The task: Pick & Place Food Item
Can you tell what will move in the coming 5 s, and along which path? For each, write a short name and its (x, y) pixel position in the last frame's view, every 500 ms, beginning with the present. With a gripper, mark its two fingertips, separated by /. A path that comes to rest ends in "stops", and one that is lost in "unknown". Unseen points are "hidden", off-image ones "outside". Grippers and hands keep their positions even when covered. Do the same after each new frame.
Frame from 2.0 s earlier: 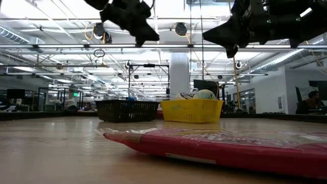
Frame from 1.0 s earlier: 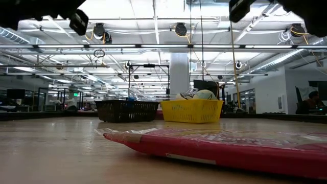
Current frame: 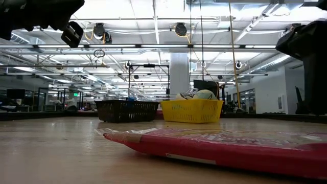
red microwave popcorn bag: (240, 152) (238, 151) (230, 124) (220, 91) (172, 26) (155, 55) (153, 54) (150, 52) (147, 49) (144, 44) (143, 36)
robot's left gripper: outside (81, 1)/outside (84, 5)/(83, 4) (84, 5)/(83, 3) (88, 6)/(86, 4) (114, 16)/outside (139, 31)/(135, 17) (134, 25)/(132, 14) (131, 40)/(130, 30) (133, 34)/(131, 26) (134, 21)/(134, 21)
robot's right gripper: outside/(312, 102) outside/(307, 146) outside (266, 88)/(266, 88) (212, 33)/(212, 33) (190, 55)/(190, 55) (183, 53)/(183, 53) (182, 51)/(182, 51) (178, 48)/(178, 47) stops

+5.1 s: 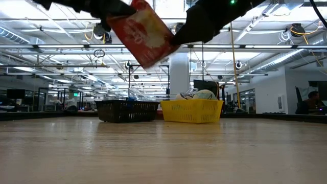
red microwave popcorn bag: (144, 34) (150, 28) (161, 65) (166, 82) (166, 86) (167, 88) (167, 90) (167, 93) hidden hidden hidden
robot's left gripper: (136, 13)/(136, 13) (142, 13)/(143, 12) (155, 59)/(155, 59) (161, 76)/(161, 76) (160, 77)/(161, 75) (161, 78)/(164, 75) (161, 81)/(163, 78) (159, 82)/(164, 77) (142, 59)/(150, 50) (97, 41)/(99, 28) (86, 47)/(75, 30)
robot's right gripper: (177, 47)/(178, 46) (190, 30)/(194, 28) (206, 25)/(210, 24) (206, 25)/(210, 24) (206, 25)/(209, 23) (206, 25)/(209, 23) (206, 25)/(209, 23) (206, 25)/(209, 23) (206, 25)/(209, 23) (206, 26)/(209, 23) (207, 30)/(210, 29)

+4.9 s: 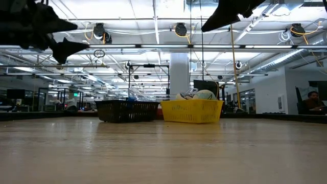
robot's left gripper: (88, 46)/(77, 27) (85, 57)/(79, 46) stops
robot's right gripper: (205, 29)/(208, 28) (214, 21)/(214, 26) (234, 32)/(233, 36) (255, 34)/(252, 38) (266, 30)/(260, 34) (265, 48)/(259, 51) stops

